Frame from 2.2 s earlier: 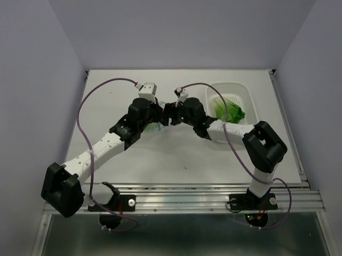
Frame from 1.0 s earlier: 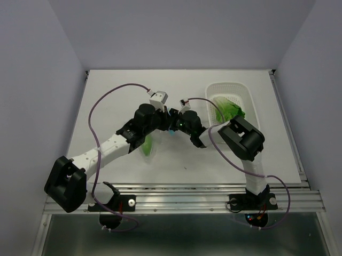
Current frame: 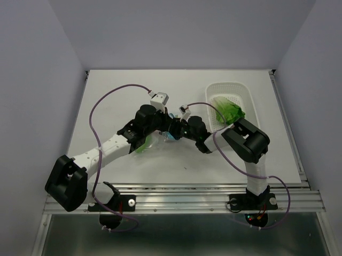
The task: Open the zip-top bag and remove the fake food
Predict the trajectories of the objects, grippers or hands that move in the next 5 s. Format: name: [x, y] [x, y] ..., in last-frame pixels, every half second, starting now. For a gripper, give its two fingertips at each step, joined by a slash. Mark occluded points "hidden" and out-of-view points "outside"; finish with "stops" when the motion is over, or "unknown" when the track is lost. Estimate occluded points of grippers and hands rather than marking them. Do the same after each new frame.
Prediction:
clear zip-top bag with blue seal: [154, 134] [155, 134] [156, 131] [156, 129] [156, 129] [158, 129] stops
purple and white toy eggplant: [152, 127] [153, 127] [160, 124] [175, 122] [205, 120] [236, 101] [242, 107] [243, 111] stops
small green toy pepper: [144, 143] [144, 142] [144, 140] hidden hidden hidden [147, 134] [147, 134] stops
robot's right gripper: [159, 132]/[162, 132] [161, 132]/[161, 132] [166, 127]/[166, 127] [186, 128]/[186, 128] [214, 131]/[214, 131] [242, 105]/[242, 105] [246, 108]/[246, 108] [242, 111]/[255, 115] [218, 104]/[232, 106] [179, 120]/[188, 122] [175, 119]/[183, 121]

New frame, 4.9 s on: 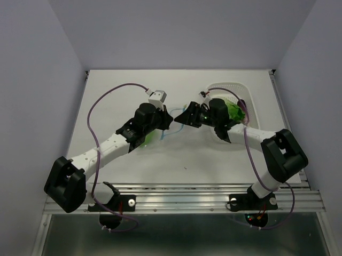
clear zip-top bag with blue seal: [160, 129] [160, 128] [160, 130] [158, 132] [157, 136] [158, 139] [158, 138] [162, 139] [159, 141] [162, 144] [165, 145]
small green toy pepper: [148, 137] [148, 136] [148, 137] [147, 140] [145, 145] [146, 149] [148, 146] [151, 143] [151, 150] [157, 157] [160, 157]
robot's left gripper: [172, 118]/[172, 118] [172, 117]/[172, 117] [172, 119]/[172, 119] [173, 118]/[173, 118] [174, 120]/[174, 120] [179, 122]/[179, 122] [178, 124]/[178, 124] [180, 130]/[180, 130] [185, 131]/[185, 131] [183, 136]/[183, 136] [185, 136]/[185, 136]
robot's right gripper: [174, 119]/[181, 121] [179, 118]/[187, 119] [170, 117]/[177, 118] [161, 126]/[167, 128] [159, 130]/[163, 133] [158, 141]/[162, 142] [168, 139]/[168, 139] [167, 136]/[168, 136] [161, 137]/[161, 137] [160, 136]/[161, 137] [159, 133]/[160, 135]

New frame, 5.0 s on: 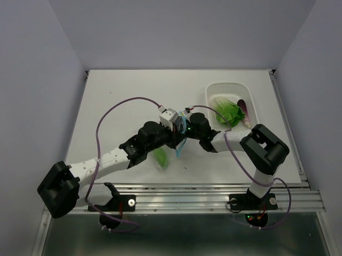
clear zip-top bag with blue seal: [165, 145] [165, 145] [162, 144] [162, 141] [165, 143] [163, 147] [160, 151] stops
small green toy pepper: [160, 157] [160, 158] [152, 158] [149, 150] [154, 153] [153, 155] [152, 156] [152, 156] [155, 157] [156, 157] [158, 155]
robot's left gripper: [185, 136]/[185, 136] [180, 127]/[180, 127] [174, 120]/[174, 120] [179, 110]/[179, 110] [181, 118]/[181, 118] [179, 128]/[179, 128] [166, 120]/[180, 128] [133, 150]/[148, 141] [145, 156]/[148, 154] [149, 155]/[149, 155] [150, 154]/[150, 154]
robot's right gripper: [159, 133]/[160, 135] [162, 143]/[163, 143] [158, 151]/[160, 151] [155, 147]/[156, 147] [159, 151]/[162, 153] [156, 149]/[162, 150] [156, 149]/[160, 149] [156, 149]/[160, 149] [155, 151]/[160, 151] stops

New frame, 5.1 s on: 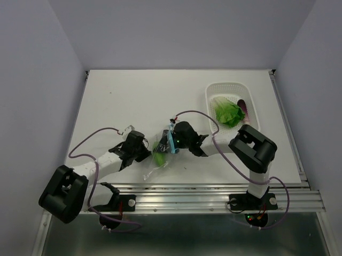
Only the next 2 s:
clear zip-top bag with blue seal: [160, 151] [163, 145] [166, 138] [163, 131] [162, 130]
small green toy pepper: [159, 154] [178, 140] [197, 126] [217, 122] [217, 126]
robot's left gripper: [150, 153]/[150, 153] [149, 145]/[149, 145] [146, 137]/[146, 137] [136, 116]/[148, 111] [117, 112]/[133, 102]
robot's right gripper: [154, 150]/[161, 151] [175, 135]/[180, 137] [194, 120]/[201, 123] [220, 113]/[228, 114] [217, 115]/[235, 117]

